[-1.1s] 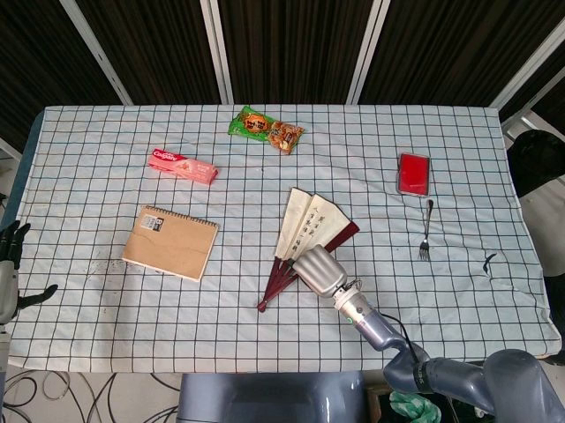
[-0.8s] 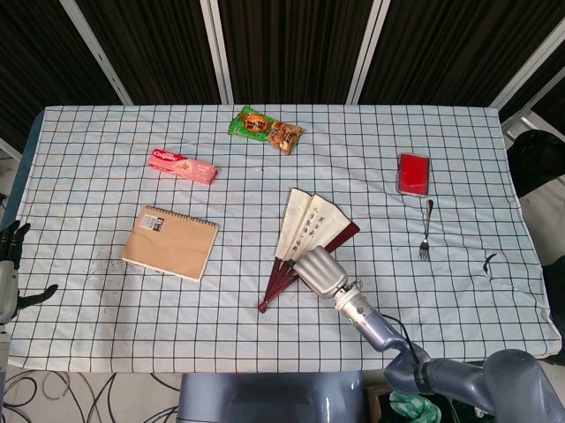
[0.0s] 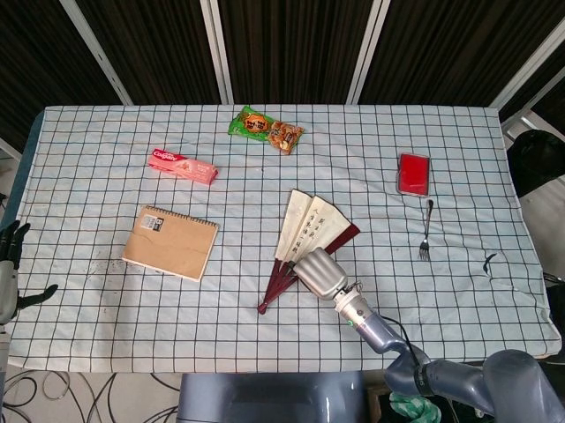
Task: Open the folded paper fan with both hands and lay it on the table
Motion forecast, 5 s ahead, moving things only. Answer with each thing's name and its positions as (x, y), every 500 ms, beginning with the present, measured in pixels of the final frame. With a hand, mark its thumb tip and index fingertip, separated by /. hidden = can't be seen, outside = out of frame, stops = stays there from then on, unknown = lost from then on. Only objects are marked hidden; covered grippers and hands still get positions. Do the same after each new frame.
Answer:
paper folding fan with dark red ribs: (308, 240) (297, 240) (283, 234) (271, 226) (260, 217) (252, 207) (241, 207) (233, 212) (232, 211) (241, 196) (266, 189)
left robot hand: (56, 286)/(29, 226) (58, 288)/(30, 226) (60, 288)/(32, 225) (87, 273)/(64, 209) (124, 255)/(109, 188) (159, 241)/(150, 181) (196, 232)/(193, 195) (222, 239)/(213, 212) (217, 231)/(210, 216) (196, 215)/(193, 204) (189, 206)/(188, 195)
right robot hand: (296, 276)/(288, 271) (285, 273)/(277, 266) (268, 255)/(263, 247) (259, 230)/(256, 223) (254, 206)/(252, 200) (249, 193)/(247, 186) (238, 193)/(236, 186) (231, 198)/(229, 191) (235, 199)/(234, 192) (268, 182)/(266, 174) (311, 171)/(309, 164)

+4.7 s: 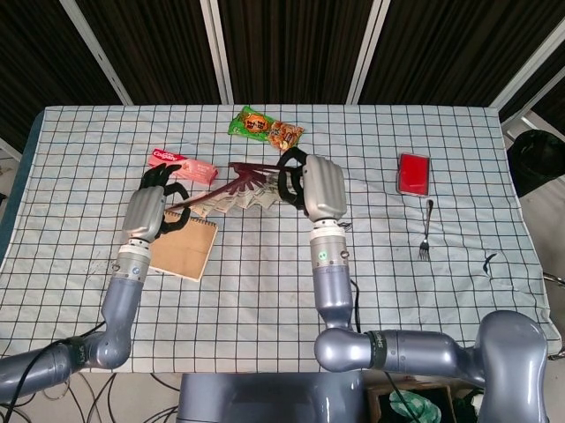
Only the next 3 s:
paper folding fan with dark red ribs: (245, 189) (276, 188) (305, 188) (322, 198) (302, 211) (284, 224) (279, 234)
left robot hand: (187, 209)/(186, 197) (190, 204)/(188, 194) (194, 202)/(192, 192) (202, 219)/(201, 211) (192, 237)/(194, 225) (182, 256)/(186, 236) (170, 278)/(175, 234)
right robot hand: (282, 173)/(280, 166) (326, 170)/(323, 163) (364, 168)/(361, 161) (385, 187)/(382, 181) (381, 227)/(384, 195) (377, 262)/(386, 209) (379, 271)/(386, 215)

